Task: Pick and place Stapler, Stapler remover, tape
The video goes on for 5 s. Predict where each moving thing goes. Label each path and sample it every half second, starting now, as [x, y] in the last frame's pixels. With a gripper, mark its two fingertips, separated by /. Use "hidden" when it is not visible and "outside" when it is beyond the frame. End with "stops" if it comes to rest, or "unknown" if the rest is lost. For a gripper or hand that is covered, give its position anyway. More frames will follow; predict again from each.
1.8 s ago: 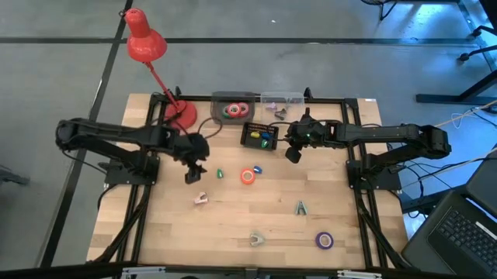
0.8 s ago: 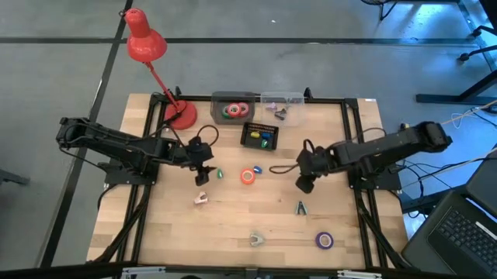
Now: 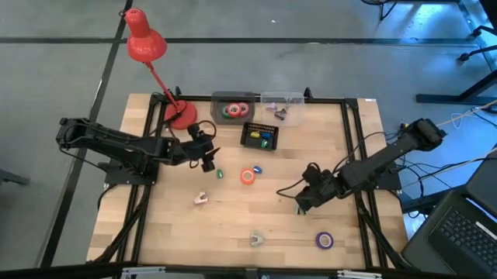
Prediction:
teal staple remover: [301, 208] hidden hidden hidden hidden hidden [280, 140] hidden hidden hidden hidden
robot's left gripper: [216, 136]/[220, 147] [228, 123]/[231, 134] [227, 117]/[230, 129] [227, 119]/[229, 130] [228, 122]/[230, 133] [228, 122]/[231, 133] [231, 127]/[233, 138] [234, 122]/[237, 133] [237, 117]/[240, 129] [237, 119]/[240, 131] [236, 128]/[238, 140]
robot's right gripper: [302, 193]/[303, 191] [300, 208]/[305, 204] [299, 210]/[305, 207] [303, 212]/[307, 210] [305, 215]/[308, 213] [296, 185]/[298, 184] [282, 140]/[283, 139] [294, 107]/[295, 106] [295, 110]/[296, 110] [290, 109]/[297, 103] [281, 135]/[286, 125]

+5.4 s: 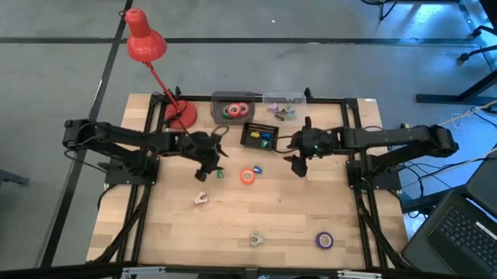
green mini stapler: [220, 174] [221, 174] [222, 174] [224, 174] hidden [260, 133] hidden [260, 135] stops
robot's left gripper: [228, 157]/[224, 168] [227, 164]/[220, 172] [226, 170]/[218, 177] [225, 173]/[221, 177] [245, 155]/[244, 157] [260, 131]/[259, 133] [258, 127]/[257, 136] [244, 135]/[244, 145] [215, 167]/[215, 178] [202, 177]/[205, 187] [214, 182]/[216, 192]

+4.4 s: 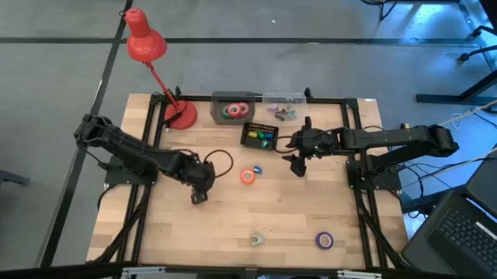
pink staple remover: hidden hidden hidden hidden [202, 198] [202, 198] hidden hidden hidden [235, 153] [232, 145]
robot's left gripper: [203, 177]/[206, 187] [212, 178]/[214, 188] [201, 181]/[205, 190] [199, 190]/[202, 197] [200, 199]/[201, 207] [201, 202]/[202, 209] [200, 203]/[201, 210] [202, 200]/[202, 202] [225, 179]/[225, 181] [239, 156]/[238, 158] [236, 147]/[235, 149]
robot's right gripper: [283, 158]/[286, 147] [281, 157]/[285, 146] [282, 157]/[285, 146] [281, 157]/[285, 146] [281, 157]/[285, 146] [281, 157]/[285, 147] [281, 157]/[285, 147] [281, 157]/[285, 147] [281, 157]/[284, 146] [279, 156]/[282, 145] [267, 155]/[268, 142]

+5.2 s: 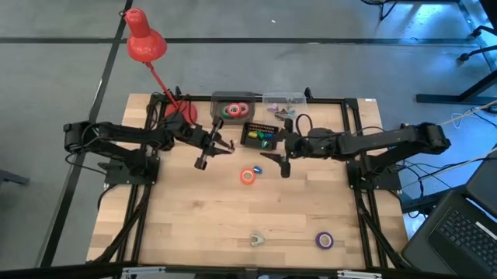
pink staple remover: [231, 146] [235, 152] [235, 153] [235, 152] [235, 152] [235, 151] [237, 153] [243, 148] [250, 143] hidden hidden
robot's left gripper: [234, 149]/[233, 151] [237, 156]/[236, 157] [236, 158]/[235, 159] [236, 157]/[235, 158] [236, 156]/[235, 158] [236, 155]/[236, 157] [239, 157]/[239, 158] [242, 154]/[238, 160] [242, 137]/[238, 149] [243, 134]/[240, 146] [243, 140]/[240, 151]
robot's right gripper: [260, 153]/[262, 139] [243, 153]/[245, 139] [241, 154]/[241, 144] [240, 151]/[241, 146] [240, 150]/[241, 146] [240, 150]/[241, 146] [240, 148]/[240, 148] [241, 147]/[241, 147] [254, 140]/[254, 140] [277, 109]/[277, 109] [283, 103]/[283, 103]

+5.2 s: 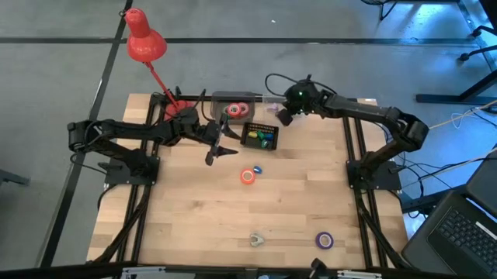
purple tape roll: [325, 240] [325, 240] [325, 240] [325, 240] hidden hidden hidden hidden [280, 174] [270, 165] [257, 153]
robot's left gripper: [243, 140]/[240, 152] [242, 144]/[238, 155] [241, 146]/[237, 157] [233, 155]/[230, 165] [228, 150]/[227, 161] [234, 146]/[232, 157] [234, 146]/[232, 157] [234, 146]/[233, 157] [233, 142]/[231, 152] [229, 145]/[225, 157] [239, 144]/[234, 156]
robot's right gripper: [283, 104]/[283, 104] [284, 133]/[284, 133] [303, 176]/[303, 176] [302, 194]/[302, 194] [312, 212]/[313, 210] [321, 234]/[327, 227] [325, 238]/[332, 230] [325, 231]/[325, 230] [291, 183]/[291, 182] [254, 151]/[254, 150] [244, 143]/[245, 141]

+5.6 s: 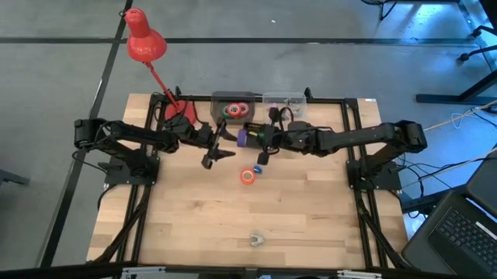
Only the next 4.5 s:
purple tape roll: [242, 138] [237, 139] [235, 127] [234, 112] hidden hidden hidden [221, 108] stops
robot's left gripper: [241, 141]/[237, 153] [241, 145]/[240, 150] [240, 147]/[240, 149] [239, 122]/[239, 123] [227, 105]/[228, 106] [222, 114]/[223, 115] [218, 106]/[221, 115] [232, 122]/[232, 131] [224, 156]/[222, 168] [220, 155]/[219, 167]
robot's right gripper: [244, 132]/[244, 130] [237, 132]/[238, 131] [239, 135]/[241, 128] [271, 140]/[277, 127] [275, 142]/[281, 129] [278, 143]/[284, 130] [278, 143]/[283, 130] [279, 145]/[284, 132] [269, 170]/[273, 157] [261, 175]/[264, 164]

